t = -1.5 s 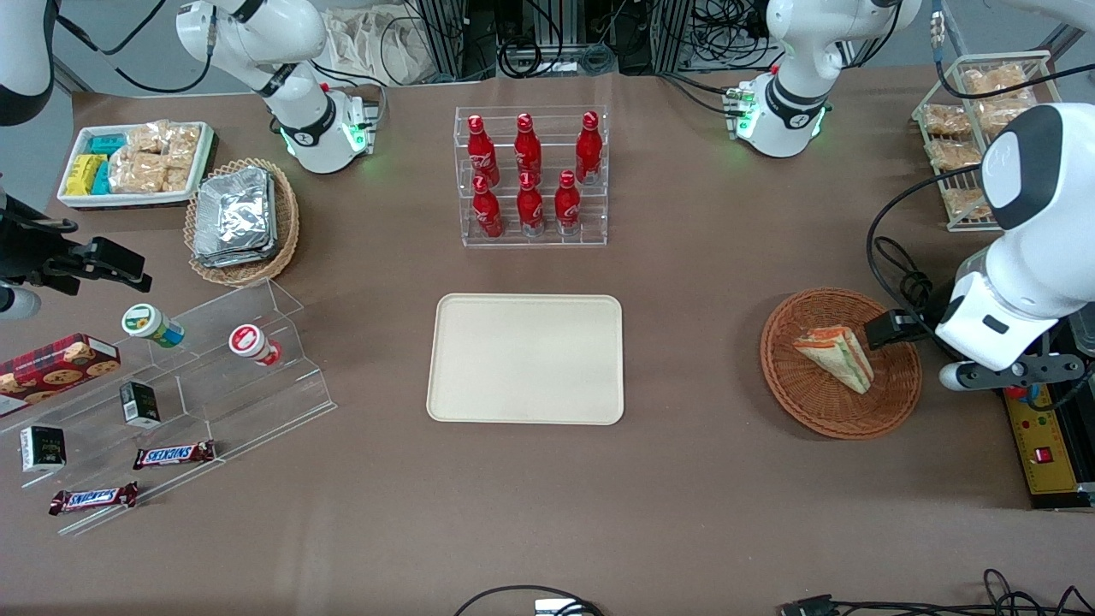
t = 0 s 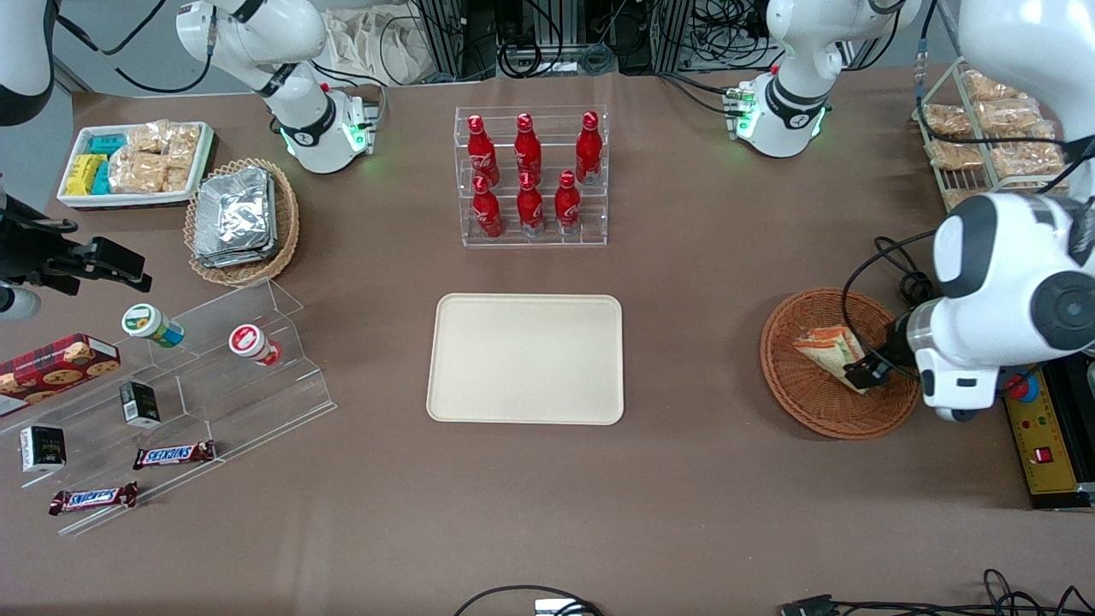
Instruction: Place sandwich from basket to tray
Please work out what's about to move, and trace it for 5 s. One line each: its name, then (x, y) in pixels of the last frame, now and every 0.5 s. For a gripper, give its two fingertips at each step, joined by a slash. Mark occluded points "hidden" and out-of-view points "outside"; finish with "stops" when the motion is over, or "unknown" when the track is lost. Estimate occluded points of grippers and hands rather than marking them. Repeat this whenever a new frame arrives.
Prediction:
wrapped triangular sandwich: (837, 358) (837, 358) (837, 358) (837, 358) (837, 357) (838, 351) (840, 344) hidden hidden hidden (597, 364)
gripper: (852, 369)/(889, 330) (827, 369)/(859, 332) (830, 361)/(860, 326) (838, 361)/(866, 328) (829, 361)/(853, 328) (834, 351)/(843, 339) (850, 324)/(859, 316) (790, 313)/(801, 311) (650, 306)/(660, 307) (608, 338)/(615, 339) (597, 348)/(606, 349)

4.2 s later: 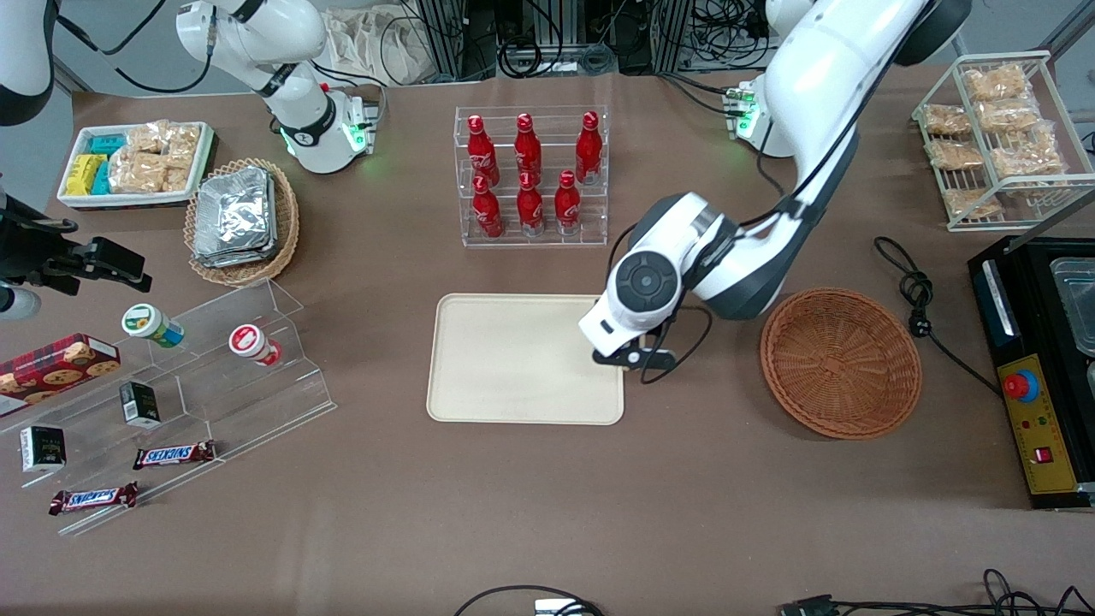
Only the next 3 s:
gripper: (628, 319)/(636, 319) (605, 346)/(612, 347) (591, 348)/(610, 350) (580, 348)/(627, 351) (624, 328)/(675, 327) (657, 304)/(709, 299) (750, 301)/(808, 298)

